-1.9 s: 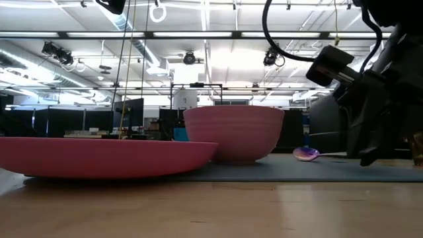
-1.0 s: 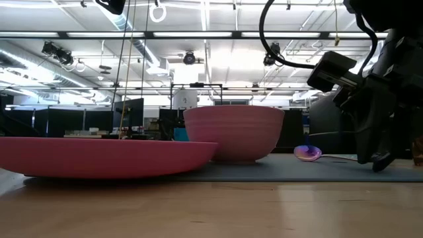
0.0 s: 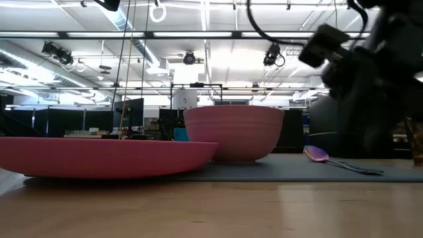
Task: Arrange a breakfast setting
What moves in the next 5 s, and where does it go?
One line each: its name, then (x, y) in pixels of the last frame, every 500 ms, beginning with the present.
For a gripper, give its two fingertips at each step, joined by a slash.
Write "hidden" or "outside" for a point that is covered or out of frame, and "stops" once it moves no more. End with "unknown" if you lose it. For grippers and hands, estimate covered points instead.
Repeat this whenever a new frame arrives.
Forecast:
cinnamon squares cereal box: hidden hidden hidden hidden hidden hidden hidden hidden hidden (43, 41) (75, 18)
robot's left gripper: outside (137, 13)/outside (130, 21)/(106, 3) outside outside outside outside outside outside outside outside
robot's right gripper: (341, 136)/(363, 148) (322, 157)/(339, 160) (313, 57)/(323, 66) (298, 32)/(304, 43) (265, 34)/(271, 40) (228, 35)/(233, 40) (227, 43)/(231, 48) (230, 6)/(230, 15) outside outside/(236, 7) (191, 12)/(189, 46)

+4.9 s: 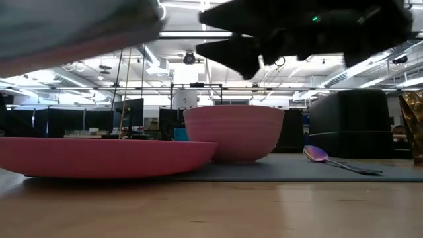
cinnamon squares cereal box: (69, 20) (98, 12) (129, 5) (154, 4) (164, 3) (181, 3) (207, 5) (233, 6) (264, 16) (290, 29) (290, 43)
robot's right gripper: (199, 19)/(196, 49) outside outside outside outside outside outside outside outside/(304, 5) (322, 14)/(314, 22) (320, 26)/(313, 33)

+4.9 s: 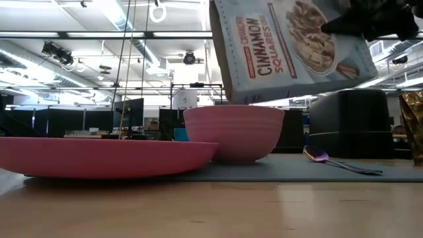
cinnamon squares cereal box: (291, 44) (286, 41) (281, 38) (279, 35) (277, 33) (270, 32) (269, 32) (280, 33) (270, 34) (259, 38) (261, 37)
robot's right gripper: (321, 27)/(313, 34) (321, 22)/(312, 29) (319, 13)/(309, 19) (322, 2)/(311, 9) outside/(309, 5) outside outside outside outside outside/(283, 4) outside

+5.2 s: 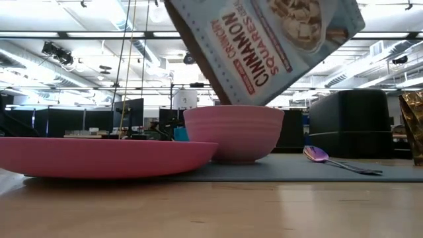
cinnamon squares cereal box: (263, 36) (282, 33) (299, 29) (304, 26) (305, 15) (333, 9) (349, 5) (340, 5) (312, 5) (253, 5) (194, 4)
robot's right gripper: outside outside outside (342, 3)/(332, 12) outside/(337, 7) outside outside outside outside outside outside/(301, 10)

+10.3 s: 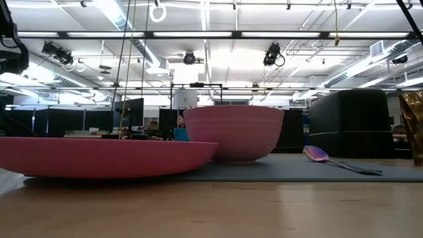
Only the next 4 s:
robot's left gripper: outside outside (142, 26)/(139, 6) (151, 37)/(151, 19) (152, 35)/(151, 18) (156, 26)/(156, 9) stops
robot's right gripper: outside outside (247, 43)/(271, 63) (358, 30)/(373, 39) outside outside outside outside outside

